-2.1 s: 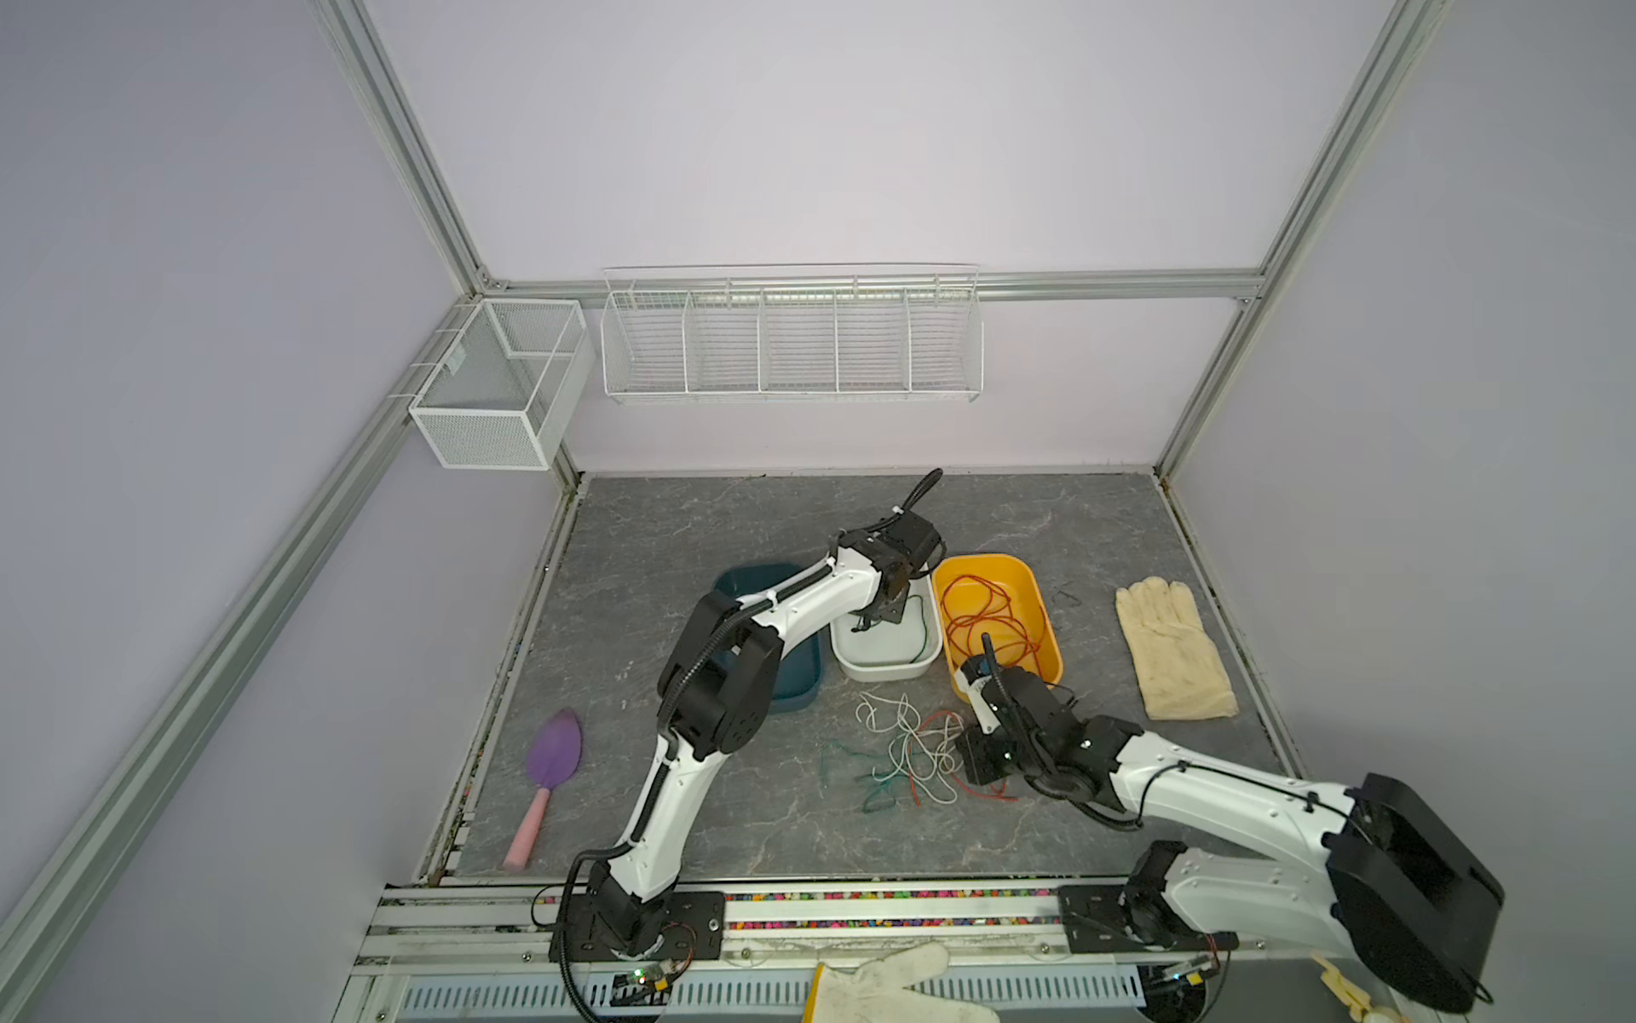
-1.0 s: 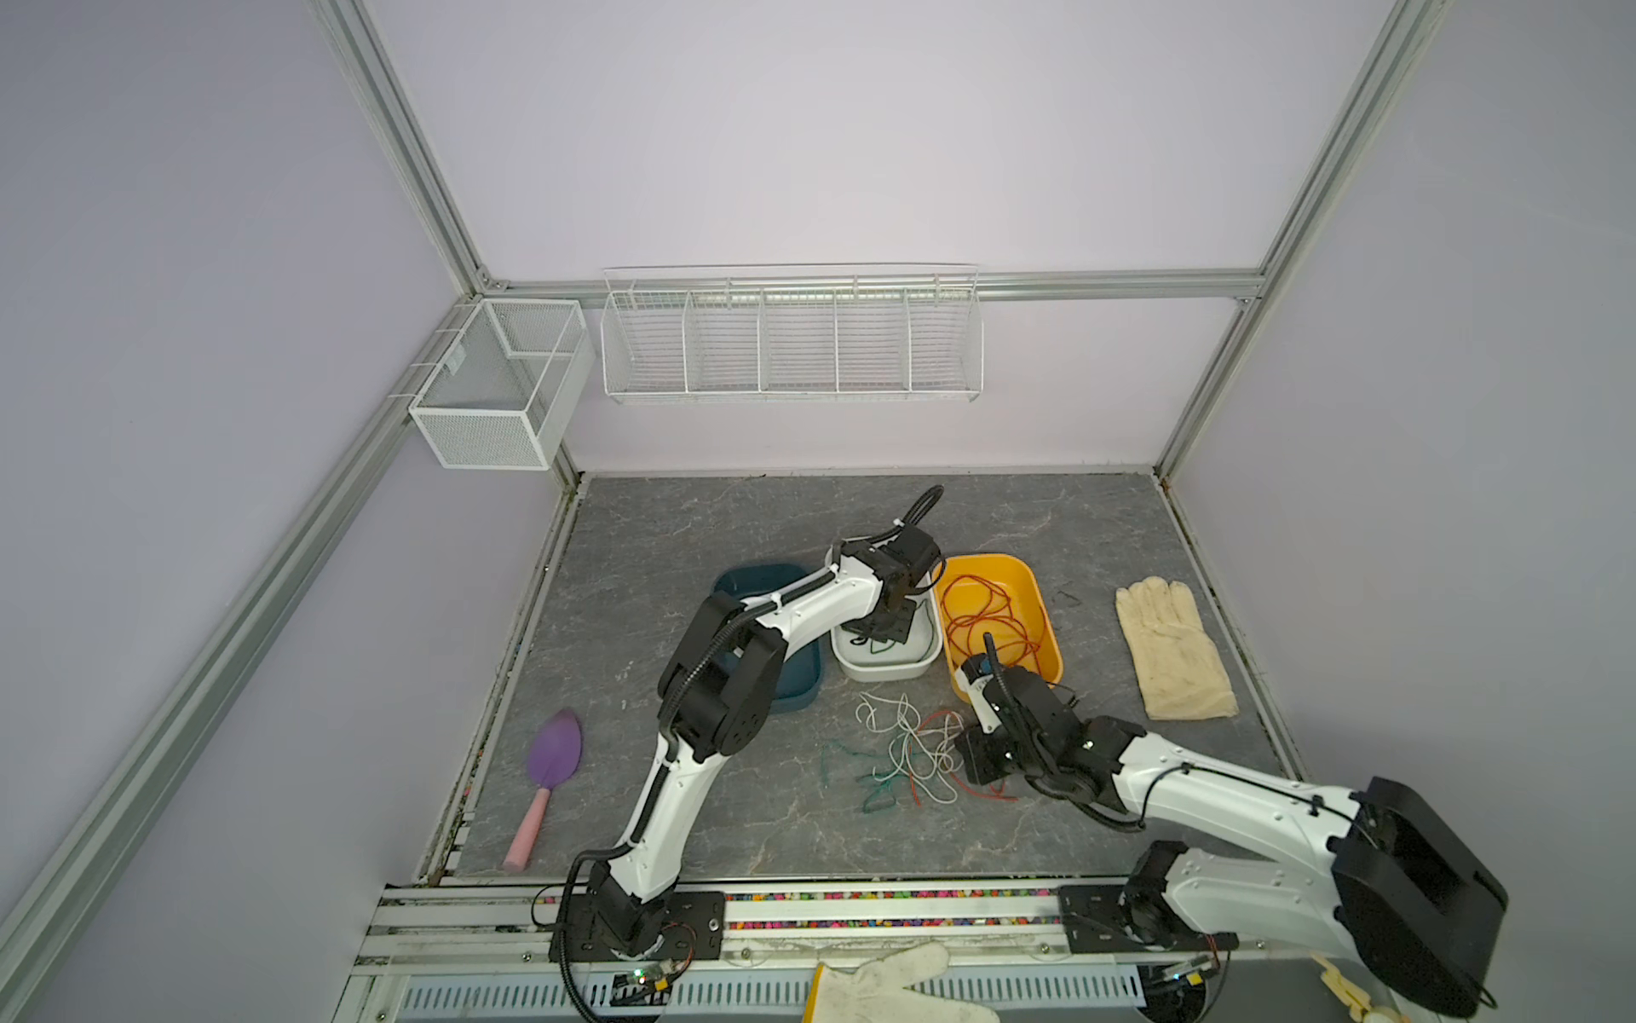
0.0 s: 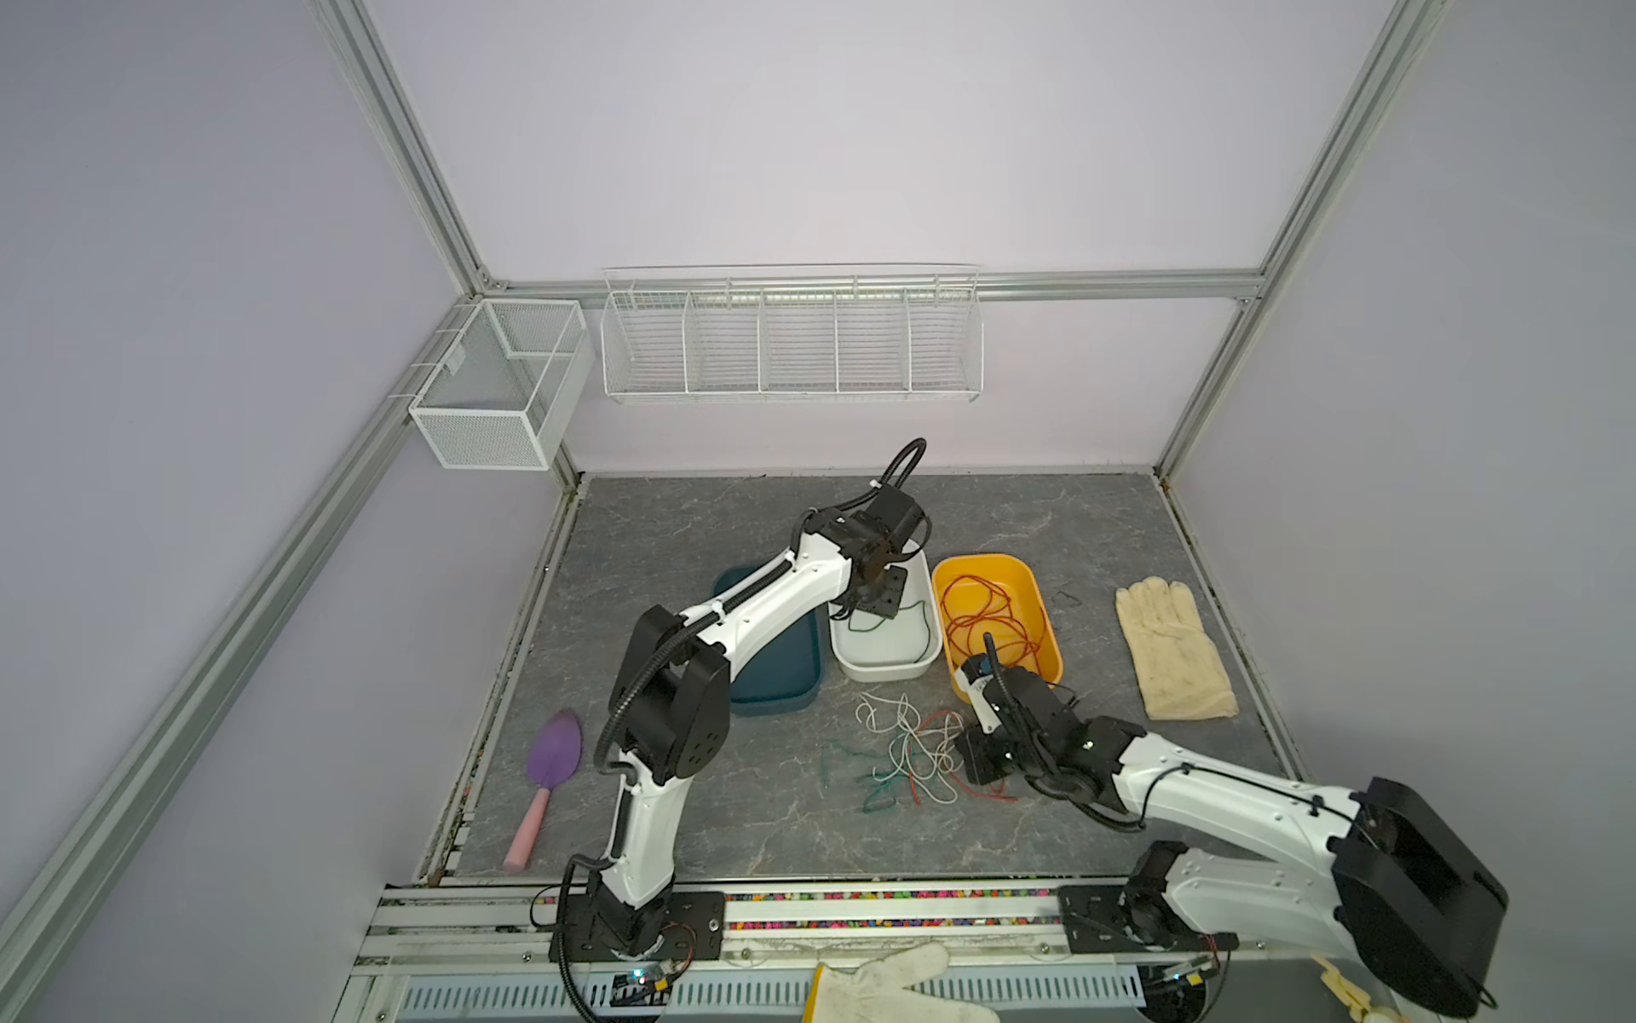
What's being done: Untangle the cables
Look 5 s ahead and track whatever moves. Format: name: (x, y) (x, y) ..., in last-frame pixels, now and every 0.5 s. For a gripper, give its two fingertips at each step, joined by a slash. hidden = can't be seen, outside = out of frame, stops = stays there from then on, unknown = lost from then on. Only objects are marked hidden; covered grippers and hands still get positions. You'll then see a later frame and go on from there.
green cable: (867, 762) (867, 762) (867, 762) (872, 757) (864, 735) (825, 671) (783, 660) (802, 688) stops
long white cable: (910, 744) (910, 744) (910, 744) (913, 744) (910, 735) (883, 707) (853, 704) (822, 723) (842, 718) (849, 716) (863, 708)
red cable: (966, 765) (966, 765) (966, 765) (966, 765) (965, 764) (960, 758) (942, 752) (886, 763) (872, 765) stops
left gripper: (846, 616)/(874, 621) (846, 739)/(867, 729) (826, 772)/(846, 765) (838, 762)/(846, 757) (827, 730)/(832, 726) (768, 681)/(774, 679) (729, 667)/(734, 666) (756, 689)/(761, 687) (770, 695)/(775, 693) (778, 700)/(783, 697) (759, 705)/(764, 702)
right gripper: (964, 749)/(969, 744) (964, 749)/(969, 744) (964, 749)/(969, 744) (964, 749)/(969, 744) (964, 749)/(969, 744) (964, 749)/(969, 744) (956, 748)/(965, 739) (920, 738)/(945, 711) (870, 739)/(898, 706) (859, 715)/(871, 698) (881, 686)/(887, 679)

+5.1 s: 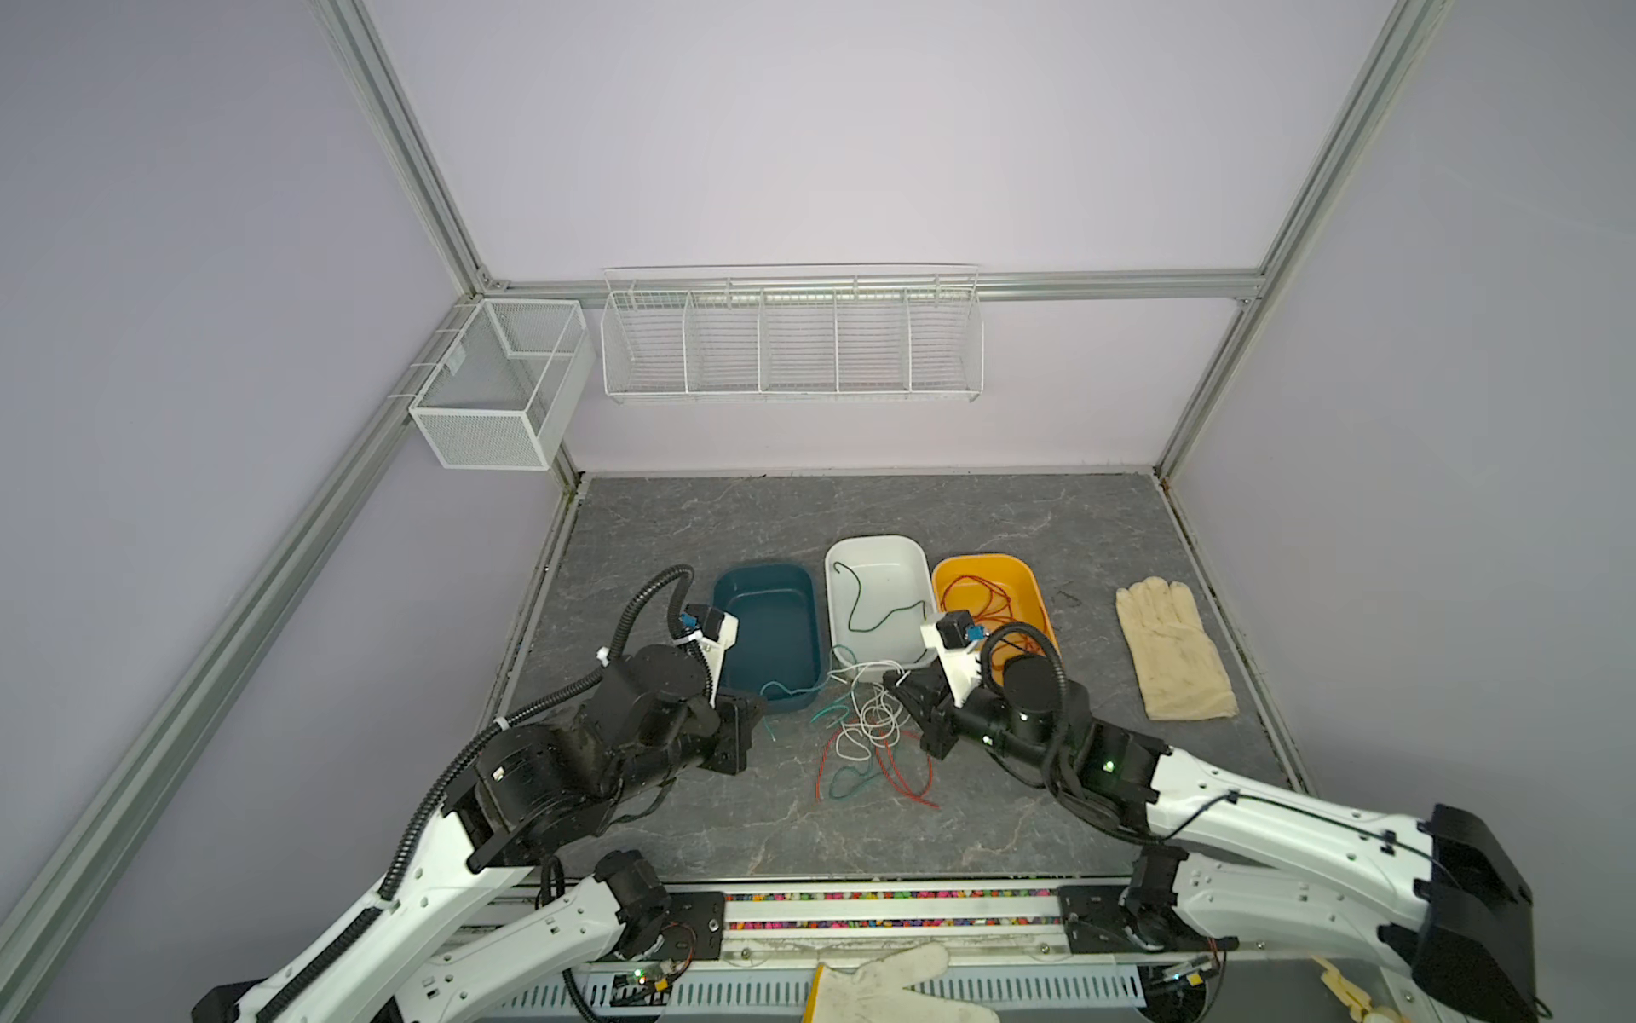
green cable: (805, 691) (787, 696) (785, 696) (785, 696) (799, 698) (808, 703) (805, 698) (800, 696) (786, 704) (767, 695) (759, 686)
long white cable: (867, 706) (892, 698) (918, 698) (928, 702) (883, 726) (862, 726) (849, 726) (854, 726) (903, 698) (1036, 665) (1087, 671)
left gripper: (754, 706)/(759, 703) (729, 706)/(734, 703) (721, 698)/(726, 696) (723, 696)/(728, 694) (739, 696)/(745, 693) (754, 696)/(759, 693) (752, 698)/(757, 696) (744, 703)/(749, 701) (727, 706)/(732, 704) (707, 704)/(712, 701) (700, 693)/(705, 691)
right gripper: (887, 680)/(892, 675) (961, 683)/(966, 678) (1025, 680)/(1030, 675) (1046, 699)/(1051, 694) (987, 736)/(1009, 720) (910, 734)/(938, 711) (849, 708)/(869, 693) (856, 698)/(862, 693) (983, 649)/(986, 643) (1103, 627)/(1106, 620) (1133, 628)/(1136, 620)

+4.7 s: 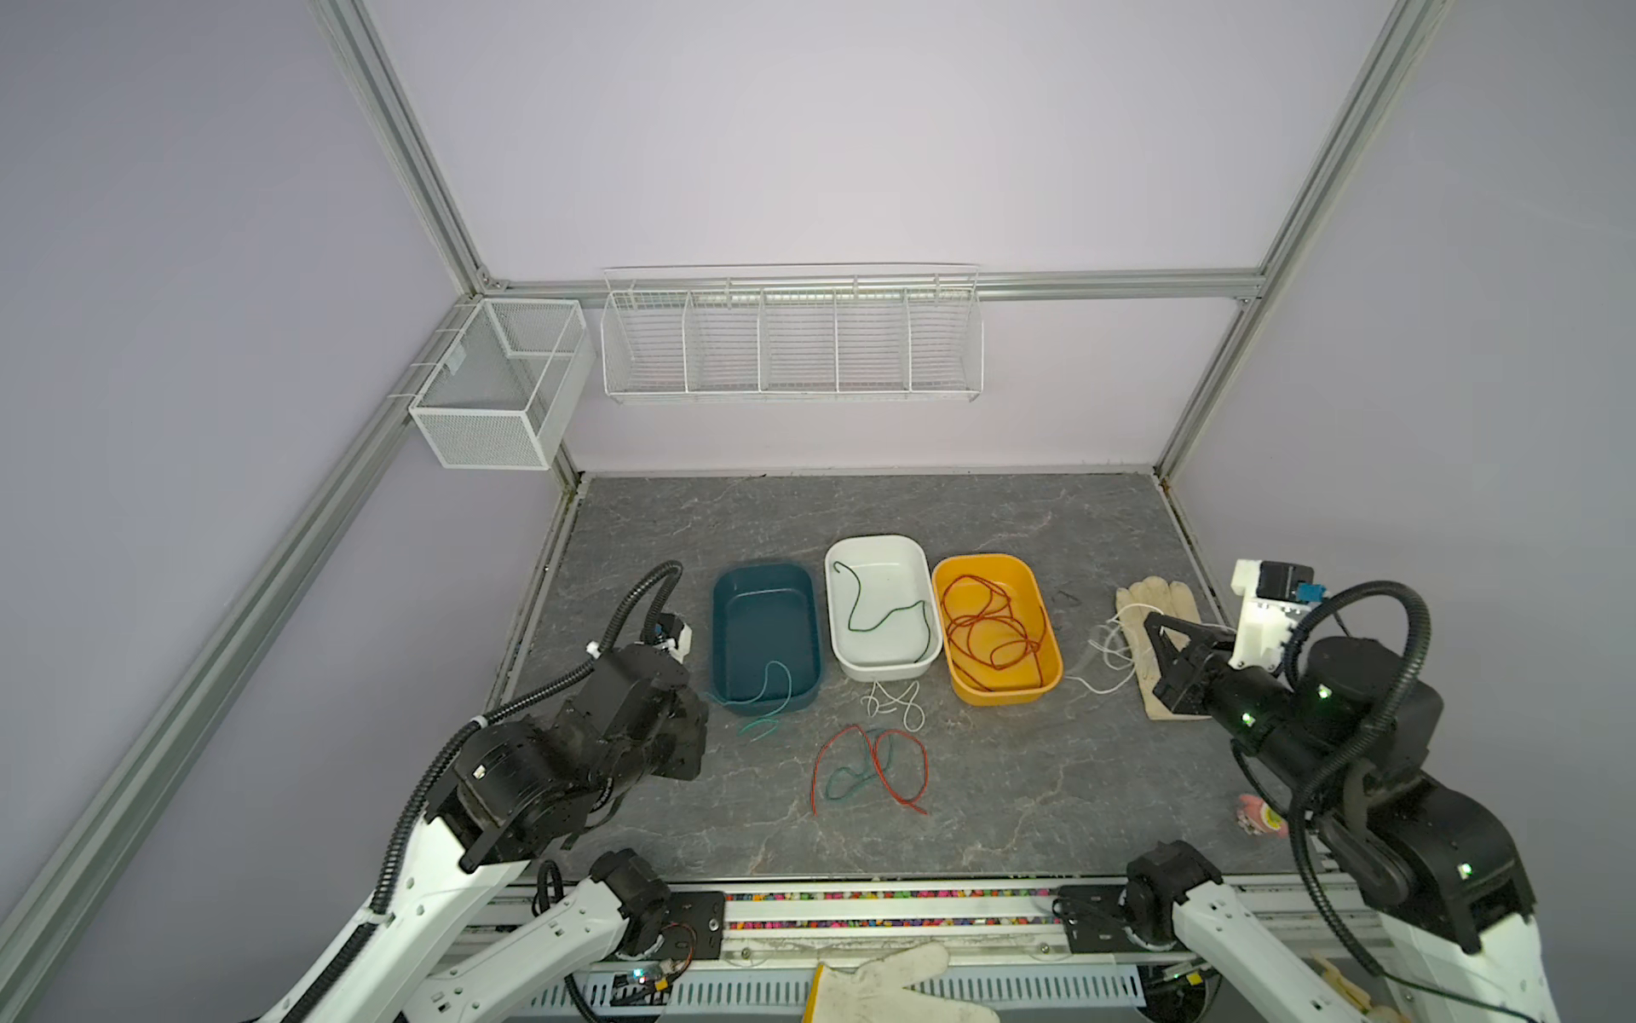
green cable: (759, 691) (759, 682) (785, 668) (856, 616) (880, 608) stops
long white cable: (1112, 650) (1070, 686) (1026, 716) (1026, 723) (1023, 728) (1012, 737) (1012, 737) (1007, 736) stops
left gripper: (698, 701)/(703, 698) (702, 689)/(707, 686) (733, 669)/(738, 667) (811, 599)/(816, 597) (841, 601)/(848, 600) (849, 618)/(856, 619) (845, 623)/(855, 626) (840, 616)/(862, 620) (870, 650)/(890, 645) (921, 705)/(927, 686) (954, 711)/(957, 696)
right gripper: (1145, 621)/(1148, 614) (1125, 632)/(1128, 624) (1078, 646)/(1082, 639) (1052, 672)/(1057, 664) (1050, 682)/(1055, 674) (1051, 685)/(1056, 678) (1051, 685)/(1056, 678) (1049, 684)/(1054, 676) (1047, 680)/(1052, 672) stops

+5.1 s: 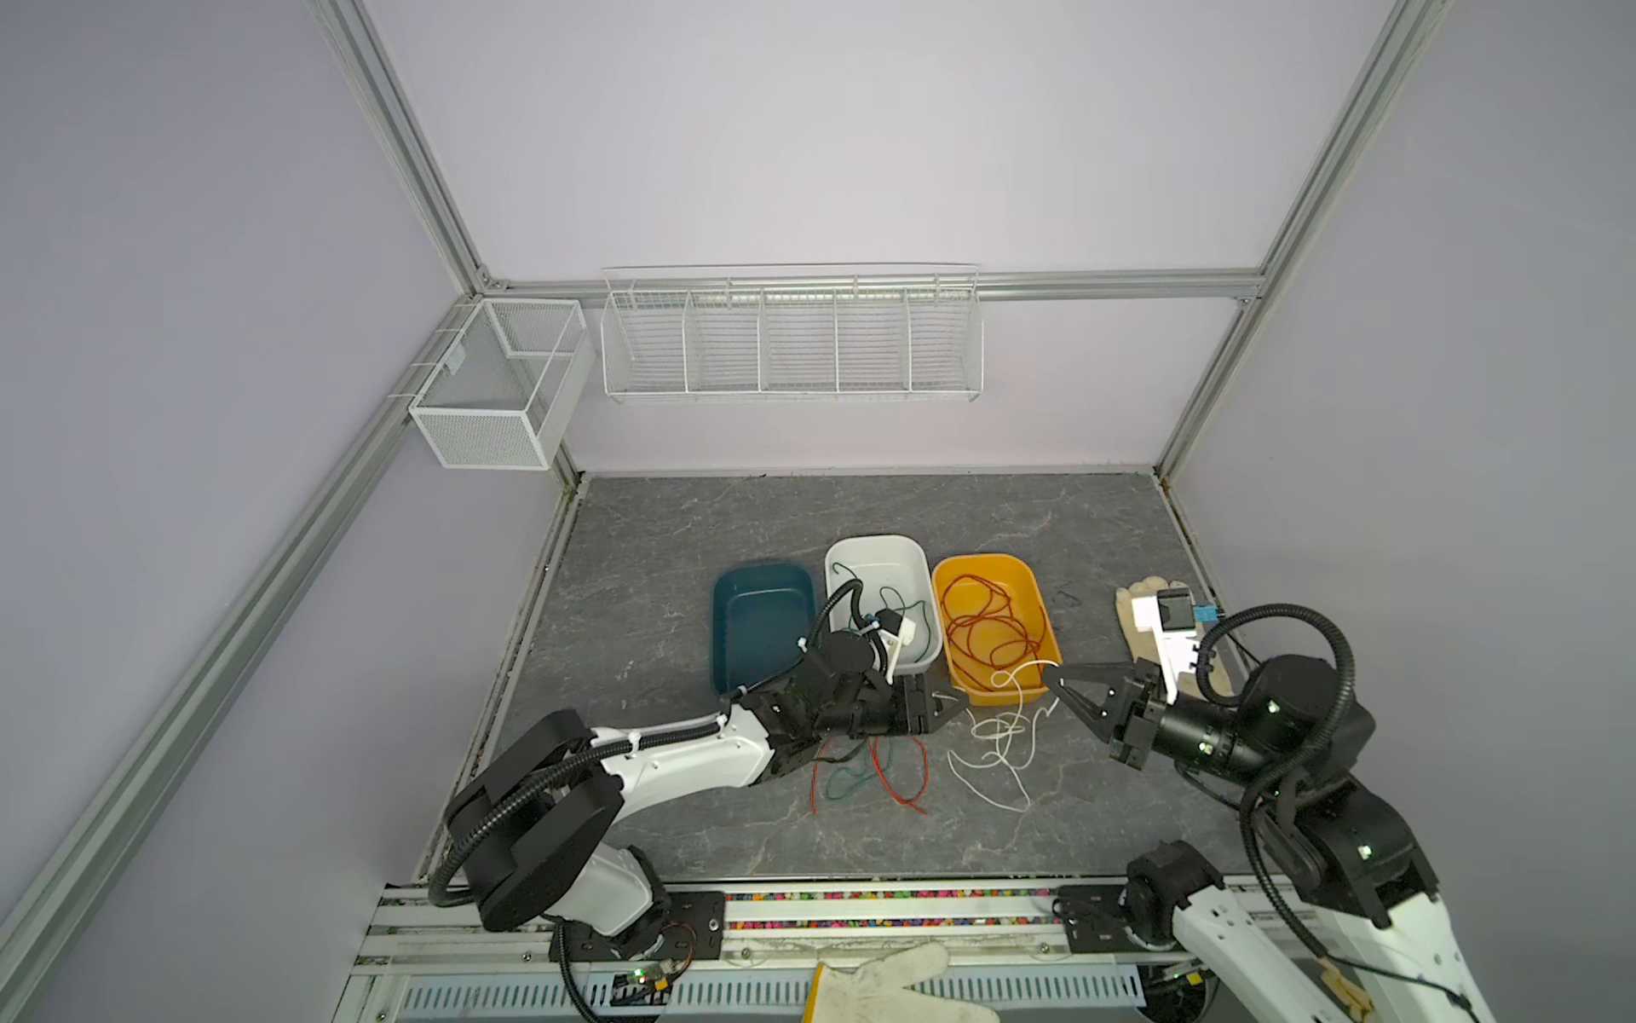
long white cable: (997, 729) (995, 731) (996, 733) (994, 744) (992, 759) (991, 767) (990, 772) (987, 764) (960, 721) (930, 706) (901, 697)
left gripper: (959, 708)/(961, 696) (951, 697)/(954, 690) (951, 693)/(954, 688) (941, 708)/(943, 703) (930, 736)/(934, 731) (925, 747)/(930, 742) (923, 747)/(928, 742) (915, 747)/(920, 742) (817, 681)/(822, 675) (708, 668)/(711, 660) (660, 639)/(662, 631)
right gripper: (1040, 673)/(1046, 665) (1040, 676)/(1046, 669) (1039, 681)/(1044, 673) (1035, 691)/(1040, 683) (1033, 703)/(1039, 696) (1033, 712)/(1038, 704) (1033, 718)/(1038, 710) (1035, 702)/(1040, 695) (1036, 684)/(1041, 677) (1037, 696)/(1043, 691) (1016, 691)/(1024, 685)

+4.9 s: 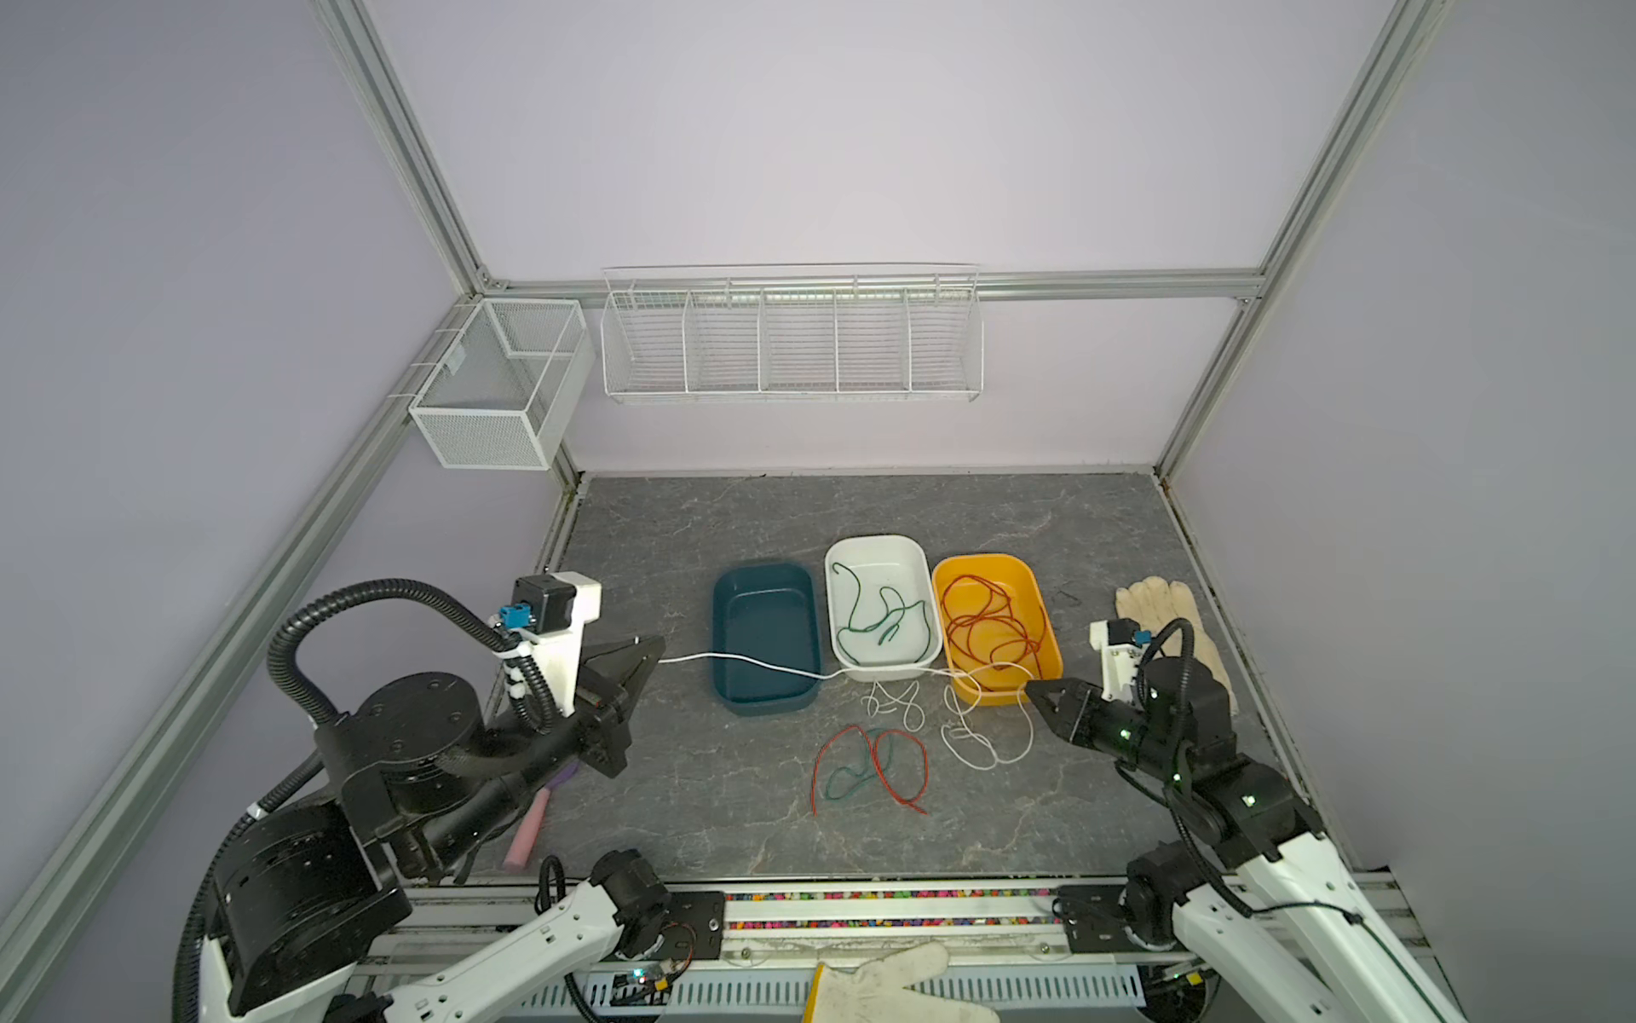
long white cable: (907, 696) (876, 703) (850, 709) (846, 713) (850, 703) (880, 669) (875, 671) (820, 720) (805, 722) (790, 724) (788, 722)
left gripper: (657, 647)/(659, 639) (671, 604)/(674, 597) (681, 569)/(684, 562) (673, 566)/(676, 558) (658, 567)/(660, 559) (623, 567)/(624, 560) (630, 568)/(633, 561) (657, 564)/(660, 556) (652, 561)/(655, 553) stops
right gripper: (1025, 688)/(1030, 683) (981, 705)/(998, 693) (937, 724)/(962, 705) (908, 746)/(927, 726) (952, 724)/(959, 717) (1061, 662)/(1066, 657) (1070, 658)/(1084, 650) (968, 693)/(995, 679) (902, 738)/(926, 722) (836, 783)/(856, 765) (841, 766)/(851, 759)

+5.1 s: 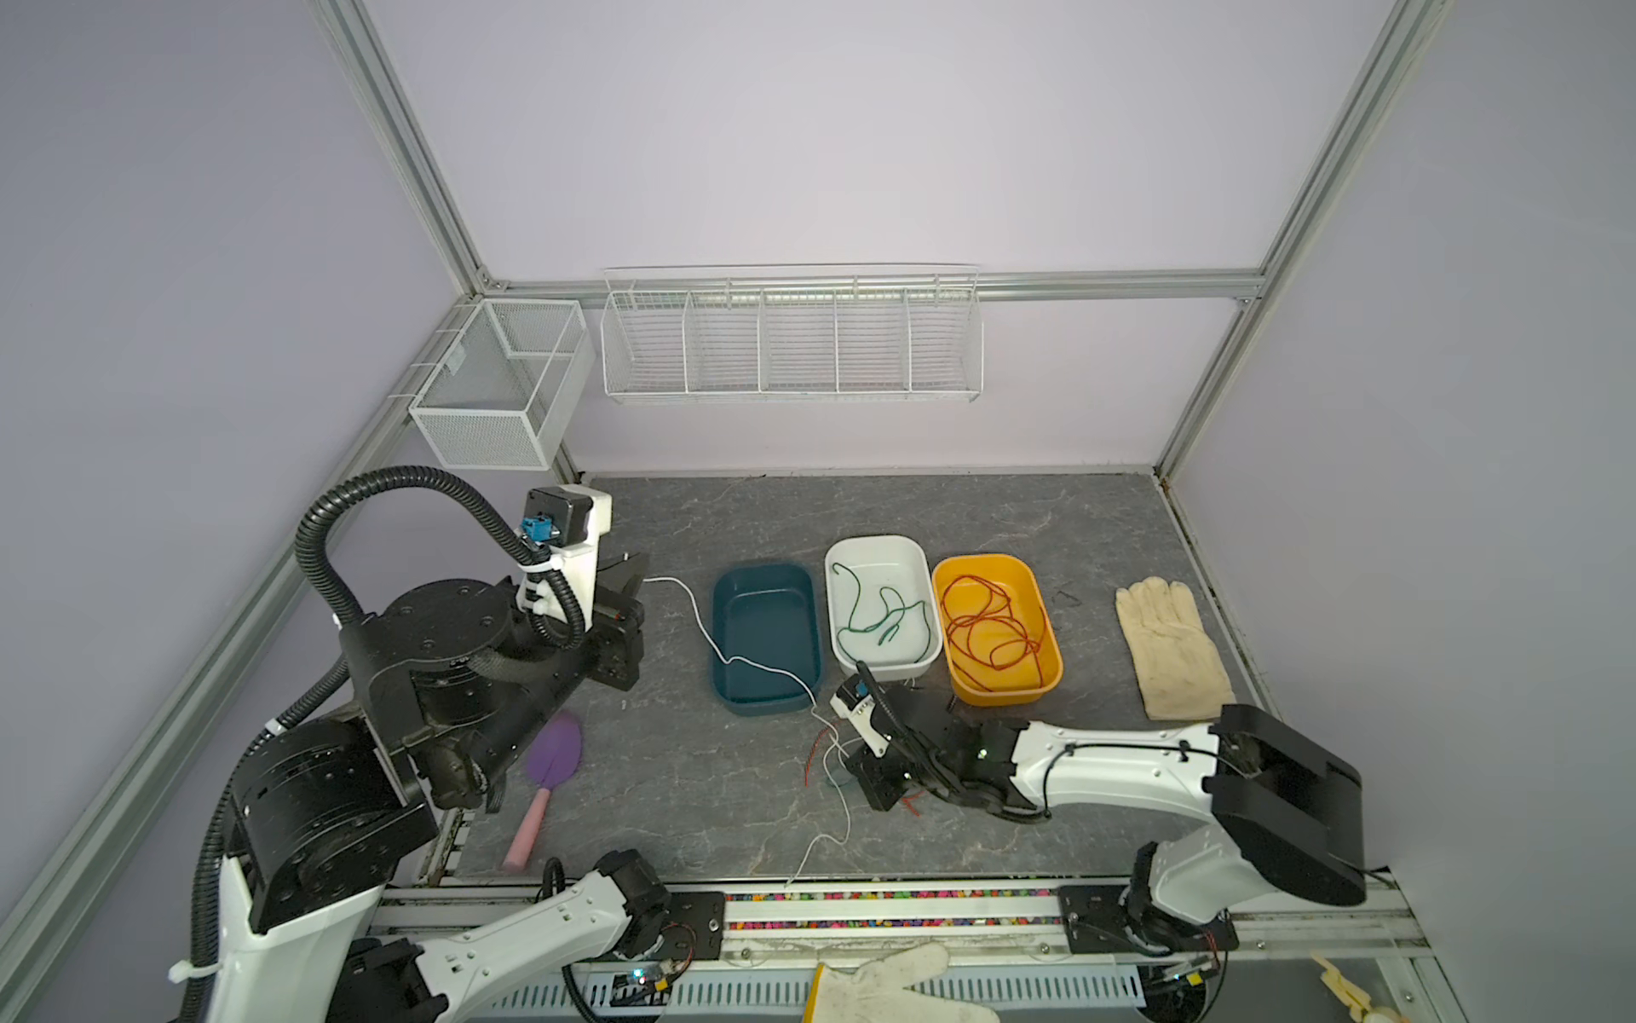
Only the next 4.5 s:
long white cable: (787, 721) (828, 678) (757, 688) (772, 644) (788, 612) (805, 638) (801, 669) (771, 690) (769, 702) (767, 711)
left gripper: (642, 560)/(644, 552) (611, 527)/(613, 519) (561, 458)/(559, 450) (586, 360)/(579, 351) (609, 281)/(599, 270) (651, 330)/(641, 320) (679, 486)/(678, 478) (655, 576)/(655, 569) (660, 594)/(660, 586) (665, 604)/(665, 596)
right gripper: (844, 762)/(851, 757) (941, 739)/(948, 734) (981, 742)/(989, 737) (973, 742)/(981, 737) (961, 737)/(968, 732) (917, 697)/(922, 692) (832, 630)/(837, 622) (766, 604)/(771, 596) (762, 621)/(769, 609) (762, 637)/(774, 611)

